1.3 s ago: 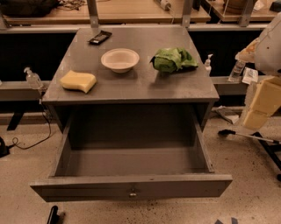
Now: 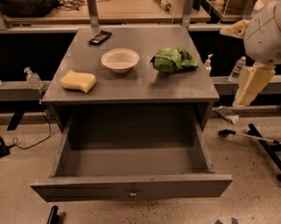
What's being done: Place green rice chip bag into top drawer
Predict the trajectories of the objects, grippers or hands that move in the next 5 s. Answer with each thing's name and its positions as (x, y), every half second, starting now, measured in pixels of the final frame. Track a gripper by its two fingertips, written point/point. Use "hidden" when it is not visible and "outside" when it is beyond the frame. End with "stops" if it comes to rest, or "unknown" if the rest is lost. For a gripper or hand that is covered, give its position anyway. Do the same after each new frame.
green rice chip bag: (173, 60) (173, 60) (173, 60) (173, 60) (173, 60) (172, 60) (174, 56) (176, 50) (177, 50) (177, 54) (177, 57)
robot gripper: (220, 31)/(235, 106) (192, 20)/(215, 83) (175, 14)/(194, 72) (173, 16)/(192, 73) (169, 24)/(186, 76) (163, 35)/(177, 80) (165, 37)/(174, 74) (170, 35)/(174, 61) (173, 37)/(175, 60) (175, 39)/(177, 65) (177, 42)/(180, 70)

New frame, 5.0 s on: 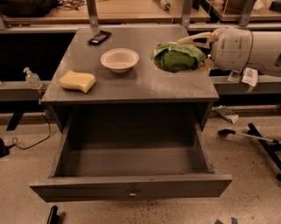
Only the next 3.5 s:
green rice chip bag: (177, 57) (168, 96) (163, 118) (158, 131) (155, 135) (155, 137) (157, 143) (158, 149)
robot gripper: (177, 42)/(180, 70) (166, 81)/(172, 106) (160, 104)/(167, 125) (155, 119)/(162, 138) (153, 124)/(160, 142) (152, 121)/(160, 144) (151, 111)/(162, 151) (150, 102)/(164, 157)

